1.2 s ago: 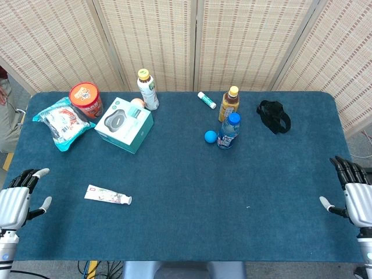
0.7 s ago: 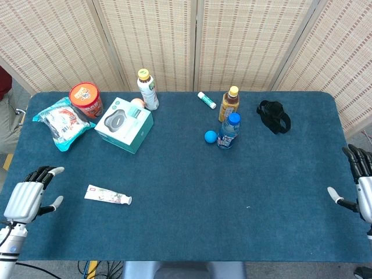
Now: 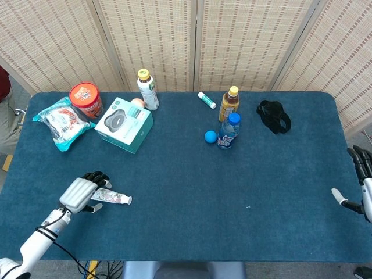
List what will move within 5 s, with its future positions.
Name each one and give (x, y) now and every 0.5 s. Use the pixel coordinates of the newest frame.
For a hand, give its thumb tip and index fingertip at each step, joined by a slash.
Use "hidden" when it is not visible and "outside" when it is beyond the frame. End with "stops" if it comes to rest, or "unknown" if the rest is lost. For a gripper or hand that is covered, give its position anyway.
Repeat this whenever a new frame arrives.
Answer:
white toothpaste tube: (107, 195) (107, 195) (107, 195) (106, 194) (108, 191) (112, 179) (124, 177) (134, 174) (139, 172) (140, 170) (140, 169)
left robot hand: (102, 205)/(110, 187) (103, 204)/(110, 188) (106, 203)/(111, 189) (105, 199)/(110, 188) (107, 195)/(110, 185) (108, 184)/(110, 174) (121, 182)/(124, 171) (132, 179)/(135, 168) (137, 177)/(140, 165) (139, 175)/(141, 163) (139, 174)/(141, 162)
right robot hand: (332, 189)/(348, 149) (335, 191)/(351, 151) (337, 193)/(353, 153) (337, 194)/(353, 153) (335, 193)/(350, 153) (315, 188)/(323, 148) (263, 177)/(252, 146) (221, 178)/(206, 157) (195, 178)/(180, 163) (183, 178)/(169, 164) (179, 177)/(165, 163)

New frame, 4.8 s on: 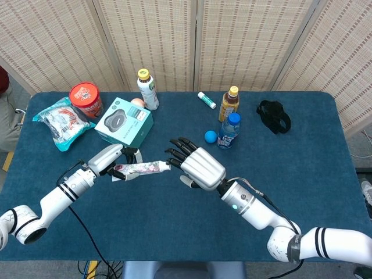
white toothpaste tube: (140, 169) (139, 169) (139, 169) (138, 167) (136, 165) (136, 165) (135, 166) (130, 172) (129, 177) (123, 183) (123, 183)
left robot hand: (139, 174)/(141, 162) (138, 174)/(141, 162) (138, 173)/(140, 162) (137, 171)/(139, 160) (136, 168)/(137, 158) (135, 168)/(137, 158) (135, 169)/(136, 159) (129, 175)/(131, 165) (123, 176)/(129, 168) (105, 167)/(116, 151) (62, 167)/(67, 151)
right robot hand: (180, 177)/(166, 163) (178, 177)/(164, 164) (178, 178)/(164, 164) (181, 178)/(166, 164) (183, 177)/(170, 164) (183, 176)/(170, 163) (182, 176)/(169, 162) (198, 169)/(185, 154) (225, 161)/(216, 142) (256, 159)/(247, 141) (305, 169)/(301, 149)

